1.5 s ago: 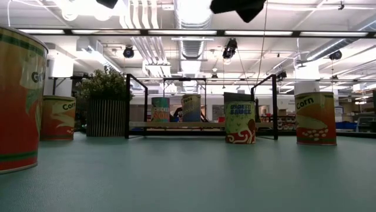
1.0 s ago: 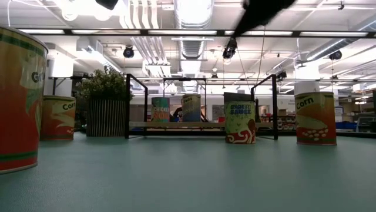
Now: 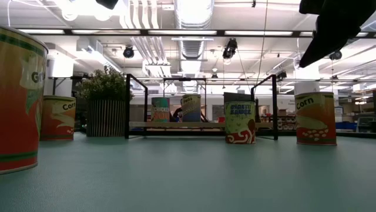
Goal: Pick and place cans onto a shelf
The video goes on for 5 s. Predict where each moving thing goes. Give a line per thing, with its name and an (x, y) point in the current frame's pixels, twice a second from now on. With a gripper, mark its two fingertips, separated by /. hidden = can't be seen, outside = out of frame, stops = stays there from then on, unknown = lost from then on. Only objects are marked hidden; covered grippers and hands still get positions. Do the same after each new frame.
corn can: (316, 118) (314, 119) (313, 119) (311, 111) (290, 79) (235, 67) (203, 84) (195, 101) (195, 105) stops
robot's right gripper: (304, 61)/(303, 64) (312, 75)/(309, 76) (319, 97)/(319, 94) (313, 100)/(314, 99) (293, 48)/(296, 57) (238, 35)/(243, 39) (199, 78)/(205, 79) (194, 91)/(201, 92) (195, 95)/(202, 95) (194, 98)/(202, 97) (198, 87)/(206, 88)

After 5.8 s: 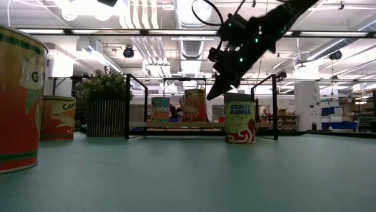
robot's right gripper: (210, 96)/(210, 96) (197, 100)/(197, 100) (196, 99)/(196, 99) (184, 80)/(184, 80) (186, 68)/(186, 68) (190, 83)/(190, 83) (191, 90)/(191, 90) (192, 91)/(192, 91) (187, 83)/(187, 83) (186, 84)/(186, 84) (193, 73)/(193, 73)

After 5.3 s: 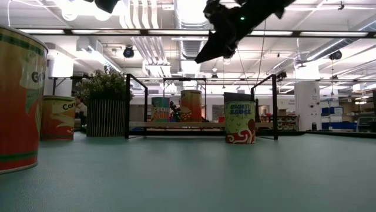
corn can: (57, 118) (57, 118) (57, 118) (57, 118) (57, 118) (55, 118) (67, 102) (79, 87) (146, 25) (178, 58) (188, 83)
robot's left gripper: outside (140, 18)/(140, 18) (75, 70)/(75, 70) (58, 85)/(60, 84) (52, 87)/(72, 88) (49, 98)/(71, 100) (49, 104)/(70, 107) (76, 78)/(92, 72) (147, 22)/(152, 4) (191, 44)/(186, 42) (189, 74)/(192, 72)
robot's right gripper: (198, 61)/(198, 61) (224, 36)/(224, 36) (230, 14)/(230, 14) (232, 12)/(232, 12) (232, 11)/(232, 11) (232, 12)/(232, 12) (232, 12)/(232, 12) (234, 17)/(234, 17) (244, 14)/(244, 14) (247, 17)/(247, 17) (247, 17)/(247, 17)

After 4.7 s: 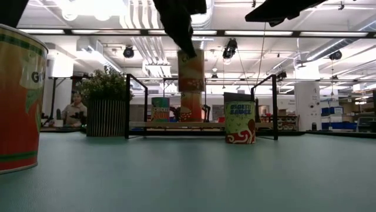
corn can: (191, 71) (187, 91) (189, 93) (191, 96) (193, 99) (193, 100) (193, 100) (193, 101) (192, 102) stops
robot's left gripper: (195, 58)/(193, 57) (188, 81)/(192, 79) (190, 87)/(195, 86) (190, 94)/(194, 95) (193, 89)/(197, 90) (193, 89)/(198, 90) (195, 90)/(200, 91) (194, 90)/(200, 91) (192, 94)/(197, 95) (192, 94)/(197, 96) (192, 89)/(197, 90)

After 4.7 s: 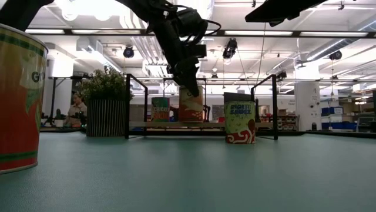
robot's left gripper: (192, 94)/(197, 96) (192, 78)/(198, 77) (196, 19)/(197, 14) (165, 4)/(169, 2) outside outside outside outside outside outside outside
robot's right gripper: (247, 18)/(247, 18) (247, 18)/(247, 18) (247, 18)/(247, 18) (237, 27)/(237, 27) (210, 43)/(210, 43) (188, 63)/(188, 63) (196, 47)/(196, 47) (210, 19)/(210, 19) outside outside outside/(67, 16)

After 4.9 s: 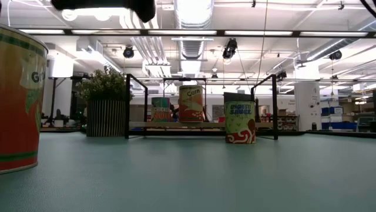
green beans can: (16, 99) (16, 99) (17, 99) (25, 91) (103, 50) (179, 24) (217, 62) (225, 87) (223, 102) stops
robot's right gripper: outside/(72, 7) outside/(54, 48) outside/(54, 63) outside/(25, 80) outside/(94, 25) (182, 10)/(185, 19) (221, 48)/(227, 51) (222, 77)/(231, 80) (219, 94)/(228, 94) (217, 95)/(228, 95) (213, 75)/(223, 76)

